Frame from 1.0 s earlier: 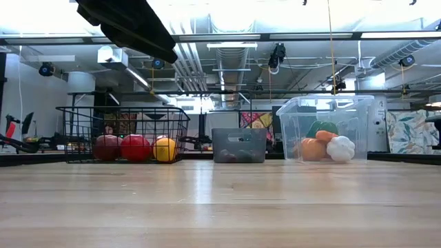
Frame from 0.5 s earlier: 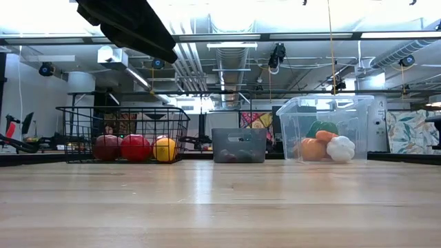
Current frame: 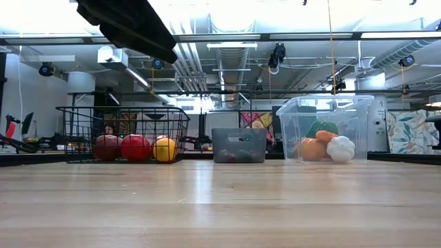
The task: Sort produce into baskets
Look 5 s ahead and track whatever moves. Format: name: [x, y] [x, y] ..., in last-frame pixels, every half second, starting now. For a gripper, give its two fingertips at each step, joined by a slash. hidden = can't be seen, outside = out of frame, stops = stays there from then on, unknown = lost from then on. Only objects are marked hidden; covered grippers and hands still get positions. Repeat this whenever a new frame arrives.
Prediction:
red tomato: hidden hidden [437, 121] [327, 43] [311, 78] [307, 88] [304, 99] [298, 125] [297, 132] stops
robot's left gripper: [173, 59]/[171, 47] [173, 59]/[171, 47] [173, 59]/[171, 47] [173, 60]/[171, 47] [171, 61]/[172, 45] [166, 61]/[169, 41] [164, 61]/[168, 39] [164, 61]/[168, 39] [187, 9]/outside outside [159, 0]/outside
robot's right gripper: outside outside outside [318, 28]/[334, 49] [298, 72]/[317, 71] [294, 93]/[311, 94] [293, 95]/[311, 95] [292, 95]/[311, 95] [286, 69]/[304, 74] [271, 29]/[278, 45] [284, 3]/[286, 22]

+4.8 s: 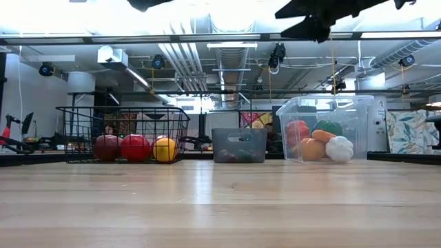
robot's left gripper: outside [135, 20]/[128, 8] [120, 32]/[112, 20] [117, 50]/[109, 40] [118, 71]/[119, 62] [119, 73]/[120, 65] [120, 75]/[120, 68] stops
robot's right gripper: [274, 20]/[279, 36] [304, 6]/[302, 27] [336, 16]/[329, 39] [354, 25]/[335, 48] stops

